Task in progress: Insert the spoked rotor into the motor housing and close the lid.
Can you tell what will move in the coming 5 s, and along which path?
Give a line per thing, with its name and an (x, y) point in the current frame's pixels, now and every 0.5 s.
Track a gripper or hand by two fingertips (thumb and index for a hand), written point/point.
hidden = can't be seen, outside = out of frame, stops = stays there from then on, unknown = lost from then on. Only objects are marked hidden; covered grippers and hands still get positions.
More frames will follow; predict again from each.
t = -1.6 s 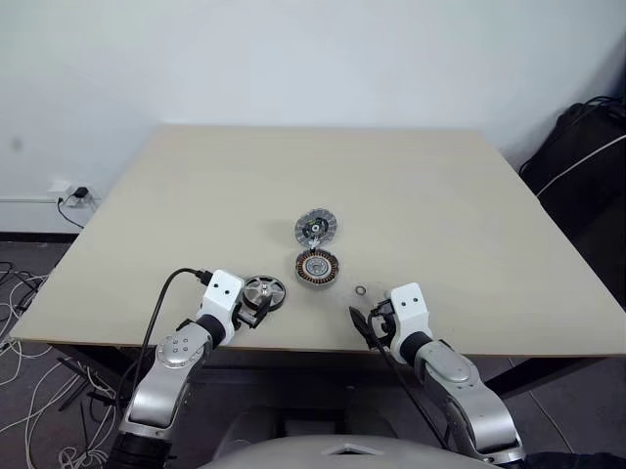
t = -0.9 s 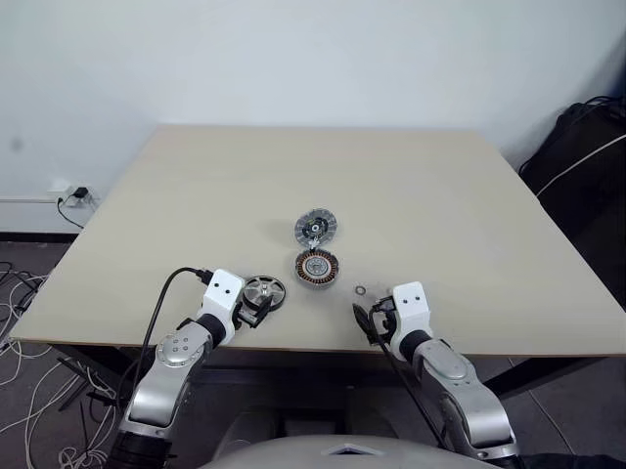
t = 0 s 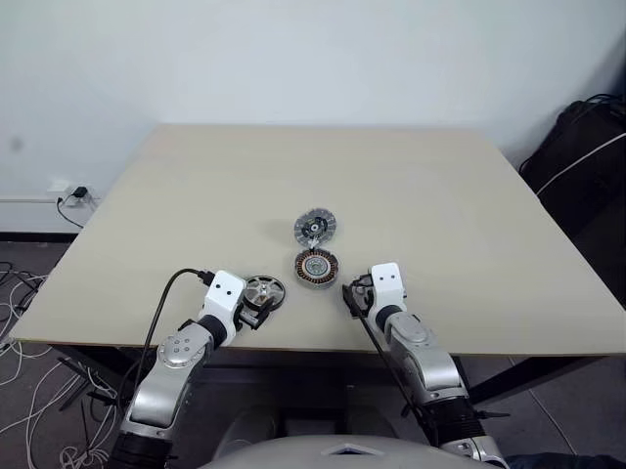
right gripper: (343, 285)/(369, 282) (333, 278)/(351, 274) (322, 270)/(334, 267) (311, 267)/(318, 263) (304, 266)/(312, 262) stops

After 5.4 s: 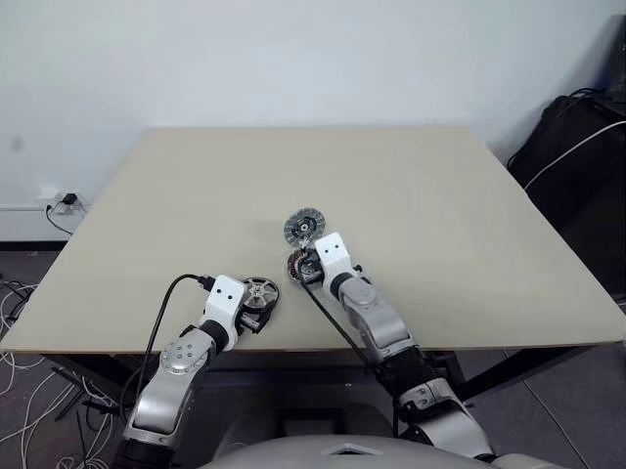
spoked rotor: (258, 294) (258, 294) (258, 294) (258, 294) (259, 294) (259, 294) (259, 294) (259, 294) (259, 294) (262, 290) (276, 263)
left gripper: (250, 292)/(274, 300) (250, 293)/(274, 300) (250, 293)/(274, 301) (246, 292)/(271, 297) (237, 288)/(264, 288) (227, 285)/(256, 278) (246, 290)/(255, 286) (253, 292)/(258, 283) (257, 292)/(262, 282) (258, 293)/(262, 285) (273, 269)/(276, 262)
right gripper: (306, 266)/(314, 262) (305, 266)/(313, 262) (305, 266)/(312, 262) (304, 266)/(311, 262) (313, 263)/(320, 259) (321, 260)/(328, 257) (347, 262)/(353, 261) (350, 273)/(356, 272) (354, 277)/(359, 276) stops

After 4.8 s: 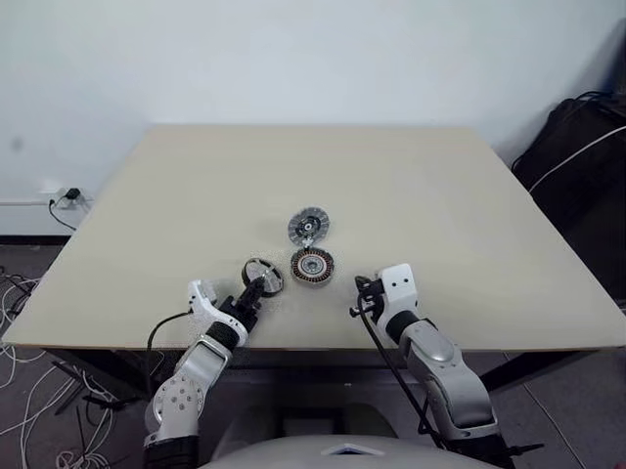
spoked rotor: (263, 278) (296, 240) (310, 246) (319, 252) (318, 256) (317, 265) stops
round gray motor lid: (308, 227) (308, 227) (311, 226) (313, 226) (313, 226) (321, 230) (327, 232) stops
left gripper: (261, 283)/(263, 277) (291, 247)/(294, 240) (305, 251)/(307, 244) (315, 254)/(317, 248) (314, 258)/(316, 252) (302, 262)/(308, 259) (285, 267)/(308, 266) (267, 266)/(283, 271) (268, 275)/(278, 278) (273, 287)/(280, 286) (280, 291)/(286, 288)
right gripper: (356, 277)/(361, 276) (358, 281)/(363, 280) (357, 286)/(362, 285) (357, 286)/(362, 285) (357, 284)/(362, 283) (357, 282)/(362, 281) (353, 281)/(358, 280) (340, 269)/(345, 267) (329, 269)/(335, 265) (317, 273)/(325, 267) (317, 280)/(326, 262)

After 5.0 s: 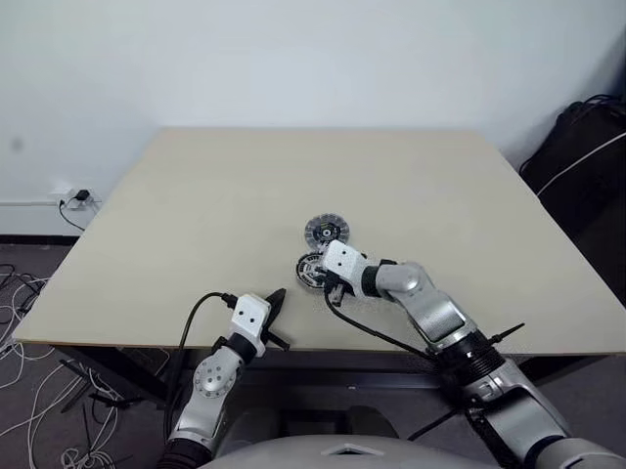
spoked rotor: (317, 270) (319, 270) (319, 270) (320, 269) (328, 268) (355, 275) (368, 287) (346, 282) hidden hidden hidden
motor housing with copper coils: (317, 273) (319, 273) (319, 273) (320, 272) (326, 271) (350, 277) (363, 289) (346, 284) (335, 284) (330, 284) hidden
round gray motor lid: (327, 233) (329, 233) (330, 233) (333, 234) (351, 240) (390, 265) (405, 284) (383, 265) (372, 263) (364, 263) (361, 258)
left gripper: (280, 291)/(286, 288) (282, 292)/(287, 289) (282, 292)/(287, 289) (282, 291)/(287, 288) (285, 292)/(290, 289) (291, 297)/(296, 294) (294, 299)/(299, 296) stops
right gripper: (317, 280)/(326, 262) (318, 290)/(326, 255) (320, 291)/(326, 254) (322, 290)/(327, 254) (323, 288)/(334, 253) (340, 294)/(358, 259) (350, 305)/(370, 270) (329, 296)/(351, 267) (303, 285)/(329, 261) (282, 273)/(310, 251) (268, 253)/(292, 233)

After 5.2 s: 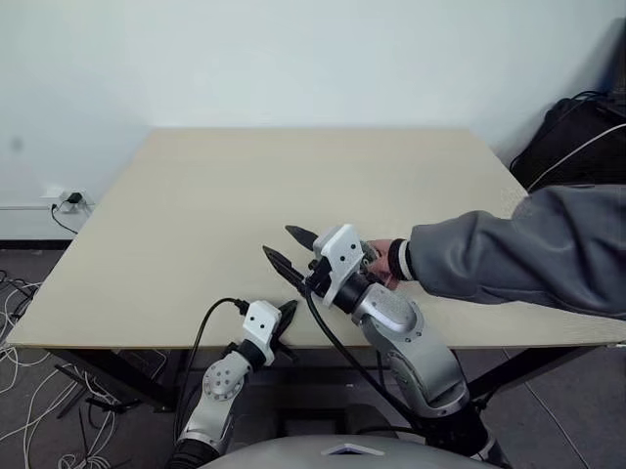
spoked rotor: hidden hidden (322, 278) (324, 277) (326, 277) (328, 273) (338, 274) (353, 280) (346, 282) (331, 278) hidden
motor housing with copper coils: hidden (319, 277) (322, 279) (324, 279) (326, 279) (328, 277) (337, 277) (349, 282) (344, 284) (328, 282) (323, 286)
round gray motor lid: (360, 256) (329, 238) (334, 239) (336, 240) (337, 240) (346, 241) (367, 252) (393, 272) (387, 276) (365, 267) (357, 270)
right gripper: (262, 245)/(286, 226) (263, 247)/(286, 228) (297, 269)/(320, 250) (310, 287)/(326, 255) (321, 300)/(331, 259) (325, 294)/(334, 259) (330, 294)/(344, 259) (339, 298)/(358, 264) (329, 297)/(351, 267) (302, 286)/(327, 261) (281, 259)/(310, 241)
human hand: (365, 267)/(356, 245) (363, 262)/(358, 233) outside outside outside outside outside outside outside outside outside

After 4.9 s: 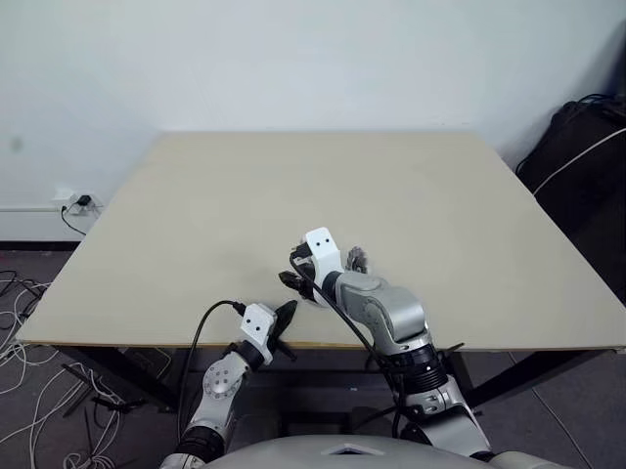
round gray motor lid: (357, 270) hidden (363, 274) (361, 273) (364, 273) (362, 272) (344, 273) (328, 281) stops
right gripper: (279, 275)/(308, 254) (292, 195)/(315, 187) (391, 188)/(401, 181) (382, 264)/(392, 255) (363, 282)/(376, 270) (358, 282)/(372, 269) (343, 282)/(354, 269) (323, 281)/(334, 267) (315, 272)/(327, 257) (316, 288)/(333, 259) (318, 295)/(335, 265)

